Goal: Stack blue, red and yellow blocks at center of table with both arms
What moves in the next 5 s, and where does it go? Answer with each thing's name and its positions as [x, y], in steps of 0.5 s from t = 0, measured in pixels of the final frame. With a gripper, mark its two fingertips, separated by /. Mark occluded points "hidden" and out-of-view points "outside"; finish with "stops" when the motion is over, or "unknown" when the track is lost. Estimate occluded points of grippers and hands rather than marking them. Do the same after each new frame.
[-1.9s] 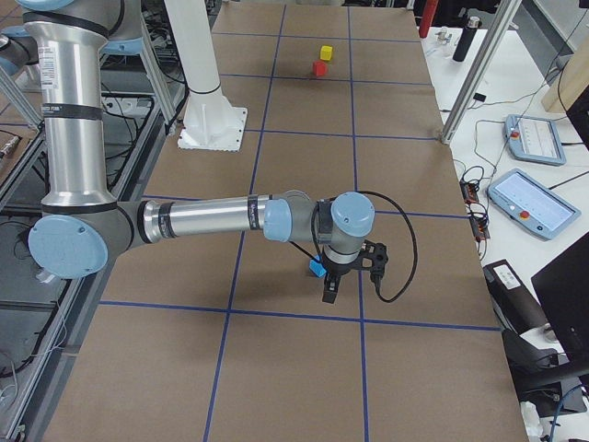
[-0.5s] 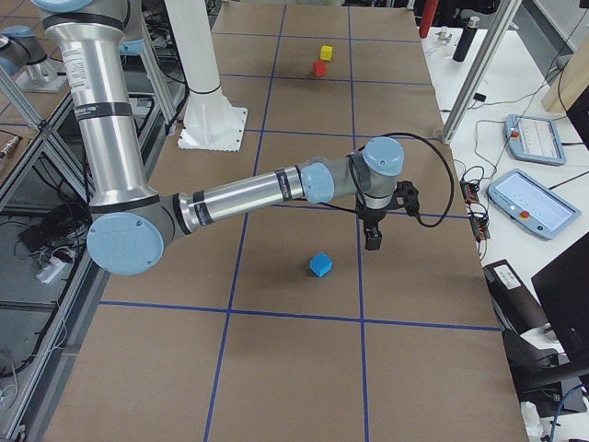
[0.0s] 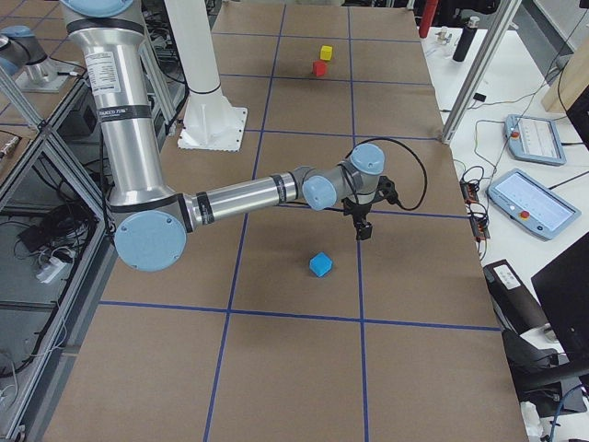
blue block: [320, 264] [320, 264] [320, 264] [321, 262] [324, 255] [327, 248] [331, 197] [336, 141] [335, 117] [330, 124] [327, 128]
robot's right gripper: [347, 216]/[359, 239] [331, 234]/[346, 255] [321, 241]/[335, 262] [314, 250]/[327, 271] [312, 254]/[324, 274] [321, 247]/[328, 259] [347, 175]/[353, 186] [342, 117]/[344, 127] [331, 113]/[331, 122] [327, 121]/[326, 129] [325, 124]/[325, 132]

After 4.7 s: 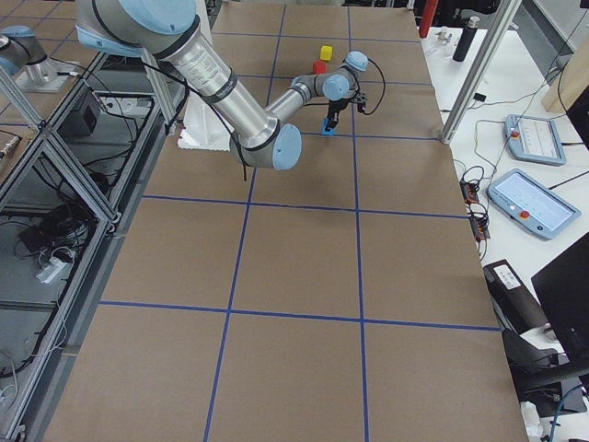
robot's left gripper: outside outside outside [344, 7]/[344, 16] [332, 37]/[336, 46] [323, 49]/[328, 59] [319, 54]/[324, 64] [316, 59]/[320, 70] [316, 63]/[320, 72] [317, 61]/[318, 67] [320, 59]/[321, 66]
robot's right gripper: [327, 123]/[326, 131] [323, 124]/[323, 132] [328, 114]/[327, 130] [360, 125]/[359, 142] [382, 173]/[388, 193] [384, 188]/[391, 209] [383, 189]/[390, 210] [382, 191]/[389, 212] [381, 192]/[388, 212] [381, 193]/[388, 214] [379, 204]/[385, 228]

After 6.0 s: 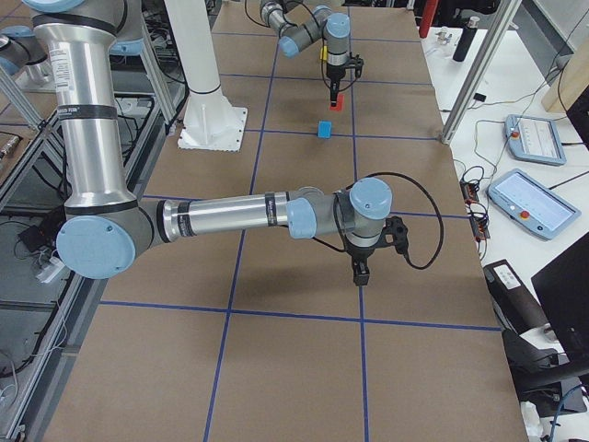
red block: [336, 102] [332, 109] [328, 114] [328, 117] stops
robot's left gripper: [335, 99]/[334, 106] [331, 106]/[328, 113] [329, 111]/[327, 119] [327, 114]/[325, 122] [327, 114]/[325, 122] [327, 115]/[326, 123] [328, 113]/[326, 124] [331, 91]/[330, 102] [328, 42]/[324, 53] [326, 32]/[320, 42] [328, 41]/[322, 50]

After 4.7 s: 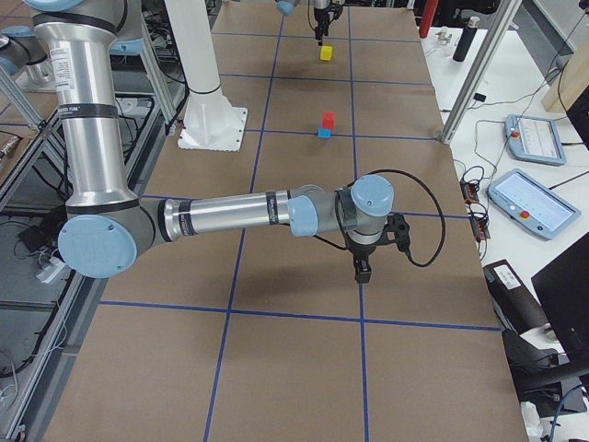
yellow block: [326, 53] [326, 53] [326, 53] [326, 53] [327, 53] [329, 52] [333, 52] [336, 58] [334, 78] [333, 97] [332, 105]
robot's left gripper: [326, 37]/[320, 46] [328, 42]/[322, 51] [329, 43]/[324, 52] [330, 45]/[326, 55] [330, 46]/[326, 55] [329, 50]/[326, 56] [330, 49]/[328, 53] [338, 58]/[338, 64] [340, 87]/[341, 94] [336, 101]/[337, 108] [336, 101]/[337, 108]

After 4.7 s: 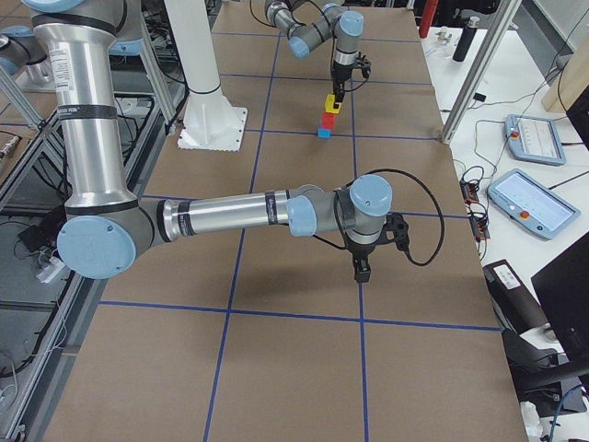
robot's left gripper: [335, 101]/[336, 109] [337, 101]/[337, 108] [335, 104]/[334, 111] [334, 105]/[334, 112] [333, 106]/[332, 114] [333, 101]/[332, 113] [331, 67]/[330, 77] [336, 19]/[334, 30] outside outside outside
robot's right gripper: [353, 247]/[359, 277] [353, 247]/[359, 277] [353, 248]/[359, 278] [353, 247]/[359, 277] [353, 247]/[359, 277] [354, 247]/[360, 277] [354, 250]/[360, 280] [346, 259]/[352, 290] [347, 261]/[352, 293] [343, 263]/[347, 294] [342, 256]/[344, 288]

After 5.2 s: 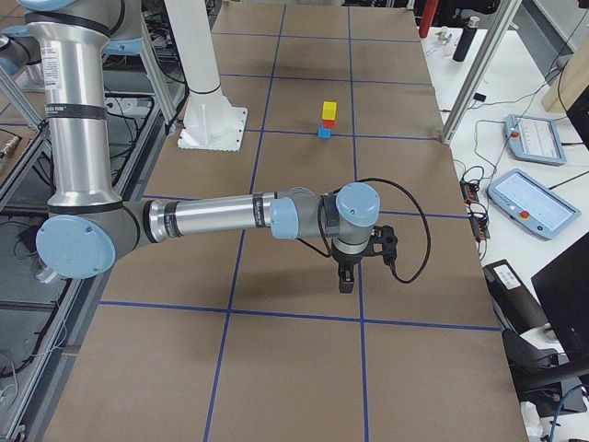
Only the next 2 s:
robot's right gripper: [342, 256]/[343, 287] [341, 256]/[343, 288] [340, 258]/[342, 289] [340, 258]/[341, 289] [331, 262]/[332, 293]

